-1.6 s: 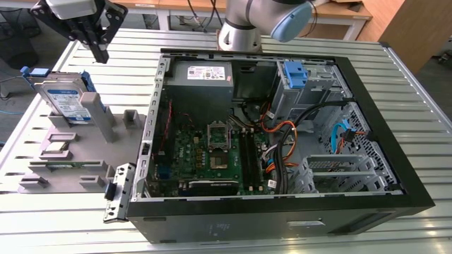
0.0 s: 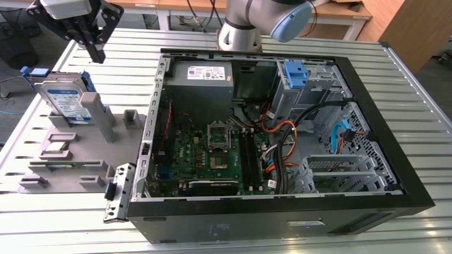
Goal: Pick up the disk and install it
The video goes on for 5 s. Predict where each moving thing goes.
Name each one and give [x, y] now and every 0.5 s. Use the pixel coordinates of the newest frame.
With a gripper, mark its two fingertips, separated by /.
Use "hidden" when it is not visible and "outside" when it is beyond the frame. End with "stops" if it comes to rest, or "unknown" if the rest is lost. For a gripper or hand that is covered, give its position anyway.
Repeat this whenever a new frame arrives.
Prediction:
gripper: [101, 65]/[101, 65] [99, 65]/[99, 65] [98, 65]/[97, 65] [96, 65]/[96, 65] [95, 66]/[95, 66] [94, 66]/[93, 66] [92, 66]/[92, 66] [88, 66]/[88, 66] [83, 66]/[83, 66] [78, 67]/[78, 67] [73, 67]/[73, 67]

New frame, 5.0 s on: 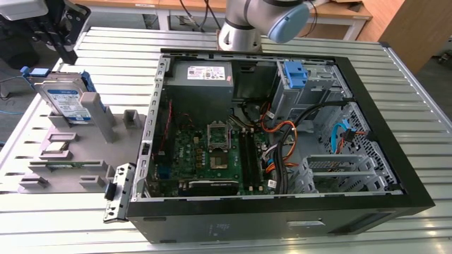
gripper: [73, 67]/[73, 67] [69, 68]/[69, 68] [66, 68]/[66, 68] [63, 68]/[63, 68] [59, 69]/[59, 69] [54, 70]/[54, 70] stops

